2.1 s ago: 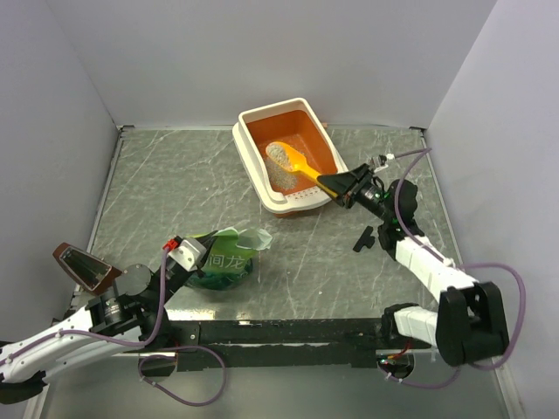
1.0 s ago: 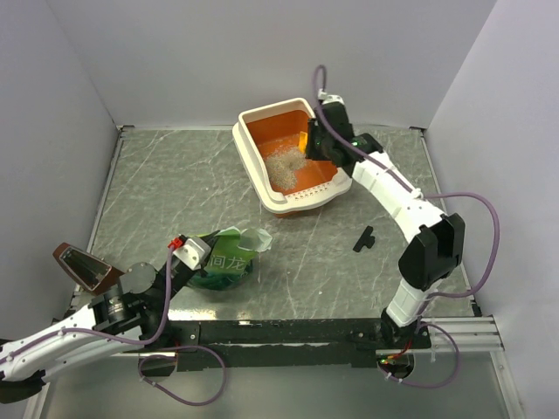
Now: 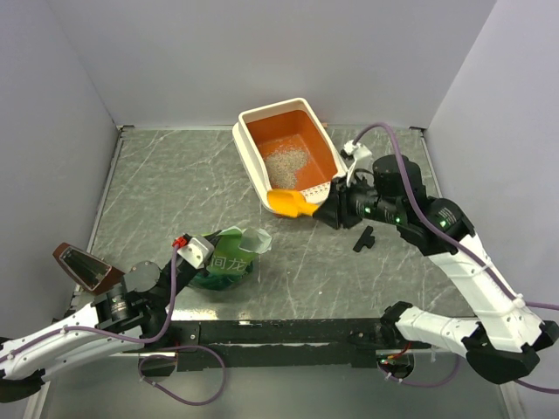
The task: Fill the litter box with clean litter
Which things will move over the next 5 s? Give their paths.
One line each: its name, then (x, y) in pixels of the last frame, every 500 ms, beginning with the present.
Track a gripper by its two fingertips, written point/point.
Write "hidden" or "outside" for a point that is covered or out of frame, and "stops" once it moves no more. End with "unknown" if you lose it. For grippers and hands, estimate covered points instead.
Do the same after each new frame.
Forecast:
yellow plastic scoop: (296, 206) (291, 240) (269, 239) (255, 245) (255, 251) (262, 253) (269, 254) (278, 251) (282, 250) (285, 249) (287, 246)
robot's left gripper: (222, 232)/(222, 232) (222, 232)/(222, 232) (224, 233)/(224, 233) (230, 235)/(230, 235) (231, 237)/(231, 237) (233, 238)/(233, 238) (233, 238)/(233, 238) (232, 237)/(232, 237) stops
robot's right gripper: (315, 214)/(320, 211) (311, 243)/(316, 240) (283, 238)/(287, 236) (254, 247)/(259, 247) (251, 258)/(253, 258) (266, 254)/(266, 256) (279, 251)/(279, 254) (290, 251)/(290, 252) (299, 253)/(298, 254) (308, 254)/(308, 255) (315, 258)/(315, 259)

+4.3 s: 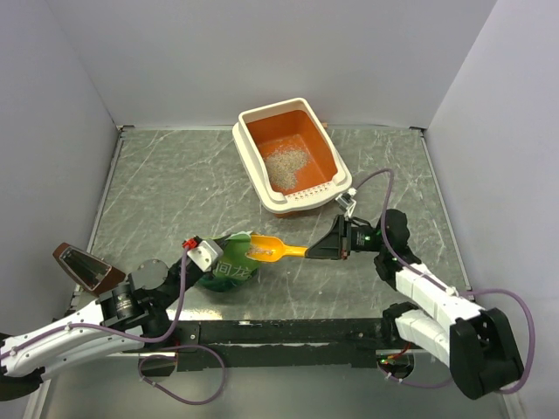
yellow plastic scoop: (285, 250) (287, 247) (289, 244) (295, 212) (303, 165) (319, 144) (312, 155) (363, 143) hidden (363, 206) (363, 206)
robot's left gripper: (231, 236)/(231, 236) (230, 236)/(230, 236) (224, 231)/(224, 231) (212, 224)/(212, 224) (208, 224)/(208, 224) (208, 224)/(208, 224) (210, 224)/(210, 224) (211, 224)/(211, 224) (211, 224)/(211, 224) (211, 224)/(211, 224) (204, 222)/(204, 222)
robot's right gripper: (305, 253)/(304, 253) (312, 256)/(312, 257) (317, 255)/(317, 256) (316, 228)/(316, 231) (319, 173)/(319, 177) (328, 143)/(332, 147) (313, 164)/(319, 165) (356, 151)/(363, 152) (373, 200)/(379, 202) (359, 208)/(369, 212) (345, 197)/(360, 202)

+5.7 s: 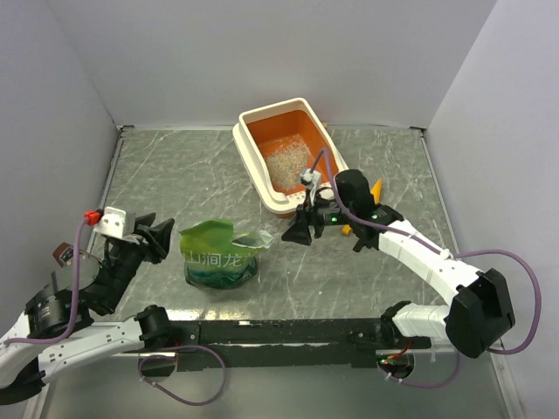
green litter bag: (222, 254) (222, 254) (221, 254) (220, 252) (236, 253) (268, 256) (275, 259) (274, 260) (269, 258) (264, 257) (260, 257)
robot's left gripper: (156, 213)/(173, 218) (155, 218)/(175, 223) (157, 218)/(177, 224) (160, 218)/(180, 224) (177, 217)/(194, 224) (231, 226)/(250, 240) (239, 234)/(256, 247) (256, 238)/(261, 242) (257, 247)/(257, 247) (240, 241)/(240, 242) (238, 243)/(238, 243)
robot's right gripper: (281, 237)/(288, 225) (270, 246)/(271, 228) (257, 251)/(255, 234) (255, 253)/(254, 245) (262, 247)/(262, 247) (306, 253)/(306, 253) (310, 260)/(310, 260) (310, 261)/(310, 261) (307, 266)/(309, 259) (295, 261)/(299, 250) (291, 257)/(293, 248)

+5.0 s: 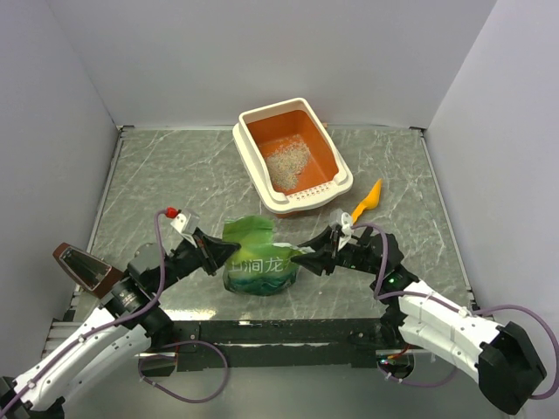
green litter bag: (260, 257) (259, 259) (261, 264) (263, 278) (265, 289) (266, 291) (263, 291) (261, 291) (261, 291) (260, 291) (261, 284)
robot's left gripper: (238, 243)/(238, 243) (238, 245)/(238, 245) (239, 250)/(239, 250) (238, 284)/(238, 284) (234, 295)/(234, 295) (232, 297)/(232, 297) (232, 297)/(232, 297) (232, 297)/(232, 297) (232, 297)/(232, 297) (232, 297)/(232, 297) (221, 271)/(226, 271)
robot's right gripper: (291, 257)/(293, 248) (292, 252)/(292, 252) (293, 261)/(293, 261) (297, 290)/(297, 290) (299, 292)/(300, 293) (294, 285)/(297, 275) (288, 320)/(288, 304) (280, 307)/(281, 291) (280, 314)/(280, 298) (279, 312)/(279, 299) (280, 301)/(280, 301)

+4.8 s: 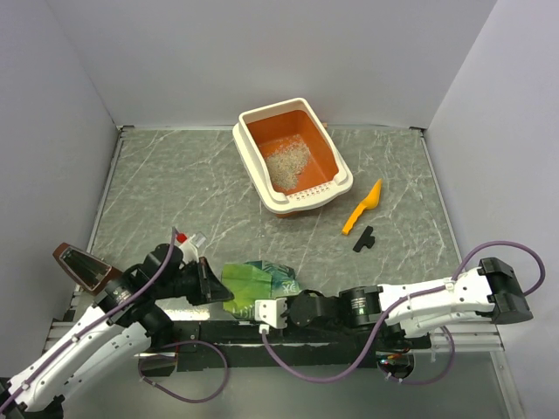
green litter bag: (260, 290) (262, 277) (264, 275) (265, 276) (268, 278) (274, 281) (271, 284) (265, 286) (258, 288) (255, 290) (253, 290)
robot's left gripper: (231, 294)/(231, 294) (228, 248)/(237, 254) (260, 249)/(266, 262) (278, 271)/(281, 288) (278, 270)/(284, 286) (282, 275)/(287, 289) (284, 284)/(284, 284) (265, 284)/(266, 285) (254, 286)/(254, 286) stops
robot's right gripper: (278, 305)/(278, 305) (284, 275)/(284, 275) (287, 280)/(287, 280) (289, 279)/(289, 279) (291, 281)/(291, 281) (302, 282)/(302, 282) (303, 281)/(303, 281) (304, 271)/(306, 254) (301, 284)/(298, 263) (293, 290)/(288, 268) (289, 292)/(285, 274)

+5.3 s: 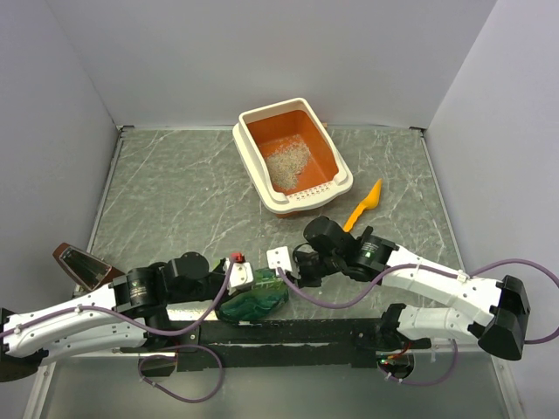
green litter bag: (252, 290) (263, 268) (267, 261) stops
black bag clip: (364, 239) hidden hidden hidden (364, 239) (364, 239) (364, 239) (365, 239) (373, 236) (370, 224) (338, 205)
robot's left gripper: (250, 286)/(250, 286) (256, 258)/(256, 258) (261, 262)/(261, 262) (258, 260)/(258, 260) (258, 260)/(258, 260) (258, 260)/(258, 260) (259, 260)/(259, 261) (260, 261)/(260, 261) (260, 260)/(260, 261) (264, 251)/(268, 260) (262, 207)/(272, 219)
robot's right gripper: (286, 282)/(286, 282) (294, 252)/(294, 252) (299, 266)/(300, 265) (318, 236)/(340, 215) (358, 227)/(376, 233) (372, 245)/(381, 253) (371, 237)/(377, 243) (369, 240)/(374, 245) (371, 234)/(371, 234) (385, 224)/(385, 224) (328, 204)/(328, 204)

